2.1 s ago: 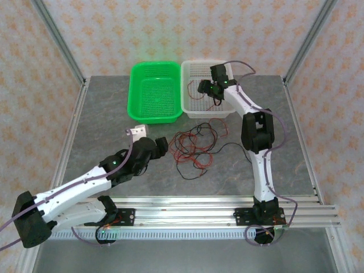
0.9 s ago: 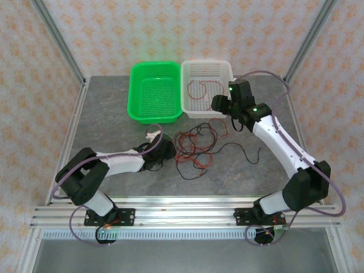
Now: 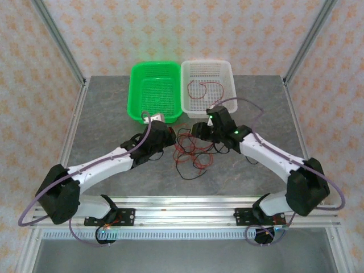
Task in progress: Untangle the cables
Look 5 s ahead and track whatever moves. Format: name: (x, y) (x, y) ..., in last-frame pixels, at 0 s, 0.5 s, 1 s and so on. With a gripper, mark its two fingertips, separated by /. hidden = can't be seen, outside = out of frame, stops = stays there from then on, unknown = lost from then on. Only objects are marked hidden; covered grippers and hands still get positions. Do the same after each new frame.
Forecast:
red cable: (183, 142) (180, 137) (180, 117) (180, 90) (187, 69) (197, 68) (202, 83) (208, 98) (210, 99) stops
black cable: (189, 157) (189, 157) (190, 158) (194, 161) (196, 163) stops
black cable: (198, 140) (200, 142) (201, 143) (203, 145) stops
robot's left gripper: (173, 132)/(173, 132) (178, 122)/(178, 122) (174, 96)/(174, 96) (165, 61)/(165, 61) (177, 42)/(177, 42) (195, 37)/(195, 37) (202, 60)/(202, 60) (202, 81)/(203, 81) (196, 85)/(208, 85) (189, 76)/(205, 76) (178, 105)/(193, 107)
robot's right gripper: (194, 130)/(201, 132) (175, 144)/(181, 145) (182, 152)/(188, 153) (184, 153)/(190, 154) (188, 147)/(197, 148) (198, 144)/(208, 145) (204, 149)/(214, 150) (209, 148)/(219, 151) (219, 146)/(228, 150) (228, 145)/(237, 150) (228, 143)/(235, 148)

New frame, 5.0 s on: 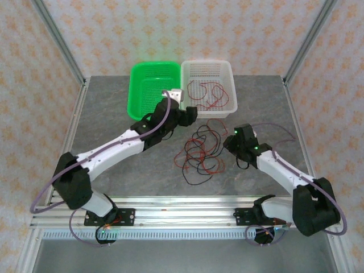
black cable: (230, 151) (230, 151) (230, 150) (231, 149) (231, 142) (231, 126) (230, 109) (228, 90) (226, 69) (195, 61) (171, 65)
red cable: (199, 158) (199, 158) (199, 158) (199, 158) (200, 155) (203, 149) (206, 143) (210, 139) (217, 144) stops
red cable: (197, 154) (197, 154) (197, 154) (197, 154) (198, 153) (200, 151) (203, 149) stops
robot's left gripper: (178, 106)/(193, 107) (168, 115)/(183, 116) (165, 117)/(180, 117) (163, 120)/(178, 121) (162, 126)/(177, 127) (159, 128)/(173, 129) (155, 133)/(168, 134) (184, 127)/(198, 135) (201, 130)/(214, 140) (174, 132)/(189, 138) (140, 133)/(156, 133)
robot's right gripper: (228, 143)/(235, 148) (228, 139)/(235, 145) (229, 138)/(235, 142) (230, 140)/(235, 143) (234, 142)/(234, 142) (236, 127)/(236, 127) (237, 93)/(237, 93) (230, 70)/(230, 70) (232, 48)/(232, 49) (201, 38)/(201, 38) (162, 55)/(162, 55)

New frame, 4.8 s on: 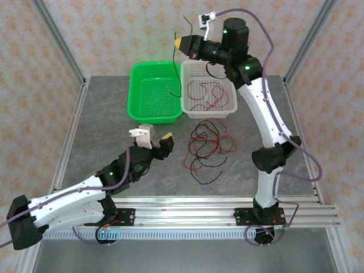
black cable: (179, 57) (163, 74) (160, 94) (156, 96) stops
robot's left gripper: (154, 131)/(170, 133) (134, 135)/(150, 134) (137, 136)/(152, 134) (137, 137)/(153, 135) (153, 143)/(167, 141) (173, 150)/(185, 150) (181, 148)/(188, 148) (179, 154)/(187, 155) (181, 157)/(187, 159) (185, 157)/(185, 157) (184, 116)/(184, 116)
robot's right gripper: (176, 43)/(176, 43) (156, 65)/(156, 65) (156, 92)/(156, 92) (157, 90)/(163, 90) (169, 73)/(175, 74) (196, 102)/(203, 103) (211, 120)/(217, 121) (213, 119)/(220, 121) (214, 119)/(220, 120) (220, 122)/(226, 124) (209, 133)/(214, 135)

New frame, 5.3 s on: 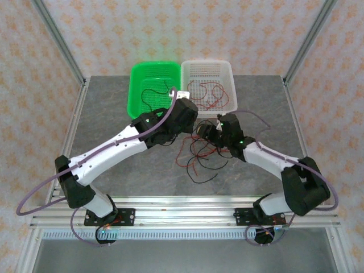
red cable: (214, 144) (213, 143) (212, 143) (212, 143) (208, 142) (201, 138) (197, 122) (199, 118) (209, 91) (212, 84) (210, 89)
red cable: (196, 142) (196, 142) (196, 142) (196, 142) (196, 142) (192, 142) (193, 135) (192, 133) stops
red cable: (204, 150) (204, 150) (204, 150) (204, 150) (203, 150) (198, 145) (198, 136) (200, 148) stops
black cable: (200, 162) (200, 162) (200, 162) (200, 162) (200, 162) (194, 157) (185, 149) (184, 158) stops
black cable: (206, 146) (206, 147) (206, 147) (206, 147) (205, 146) (204, 145) (208, 130) (211, 136) stops
robot's left gripper: (184, 115)/(184, 115) (169, 134)/(176, 134) (165, 132)/(172, 133) (164, 133)/(171, 133) (164, 133)/(171, 134) (161, 136)/(169, 136) (179, 133)/(191, 137) (190, 124)/(203, 130) (197, 121)/(209, 126) (179, 134)/(191, 137) (164, 129)/(177, 131)
robot's right gripper: (199, 131)/(204, 134) (193, 134)/(199, 136) (189, 138)/(194, 139) (191, 139)/(195, 140) (191, 139)/(191, 140) (191, 125)/(191, 125) (190, 102)/(190, 102) (192, 98)/(193, 98) (201, 77)/(201, 77) (213, 38)/(213, 38) (207, 48)/(207, 48)

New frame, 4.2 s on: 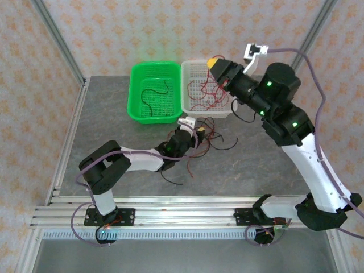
red cable: (213, 81) (211, 86) (209, 91) (207, 96) stops
red cable: (191, 132) (191, 132) (191, 132) (191, 132) (191, 132) (191, 132) (191, 132) (191, 132) (192, 130) (193, 123) (187, 130)
robot's left gripper: (190, 125)/(201, 128) (174, 129)/(187, 131) (159, 132)/(172, 134) (153, 137)/(166, 136) (150, 150)/(163, 148) (152, 161)/(166, 160) (156, 155)/(167, 155) (166, 154)/(166, 154) (164, 141)/(164, 141) (169, 121)/(169, 121) (168, 94)/(168, 94)
robot's right gripper: (209, 62)/(209, 62) (213, 35)/(213, 35) (200, 63)/(200, 63) (197, 86)/(201, 88) (198, 89)/(206, 91) (203, 89)/(212, 90) (212, 104)/(221, 105) (214, 110)/(223, 112) (217, 110)/(226, 111) (216, 114)/(225, 116) (212, 123)/(220, 125)

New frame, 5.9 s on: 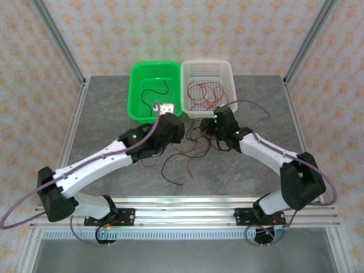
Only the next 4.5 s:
red cable: (200, 148) (200, 148) (200, 148) (200, 148) (200, 148) (198, 144) (200, 146) (204, 143) stops
black cable: (184, 158) (184, 158) (184, 158) (184, 158) (184, 158) (184, 158) (184, 158) (193, 151) (198, 149) (197, 152)
black cable: (208, 135) (208, 135) (208, 135) (208, 135) (208, 135) (210, 135) (210, 135) (207, 134) (204, 138) (202, 142)
robot's left gripper: (168, 124)/(180, 125) (168, 142)/(178, 142) (153, 154)/(165, 152) (158, 163)/(171, 165) (192, 150)/(201, 154) (195, 145)/(200, 149) (199, 150)/(200, 151) (205, 135)/(205, 135) (211, 122)/(211, 122) (211, 117)/(211, 117)
robot's right gripper: (203, 124)/(210, 127) (215, 120)/(224, 123) (211, 126)/(219, 128) (209, 127)/(217, 129) (217, 127)/(226, 129) (223, 126)/(231, 129) (223, 126)/(231, 129) (225, 126)/(233, 129) (210, 126)/(217, 129) (210, 127)/(216, 128)

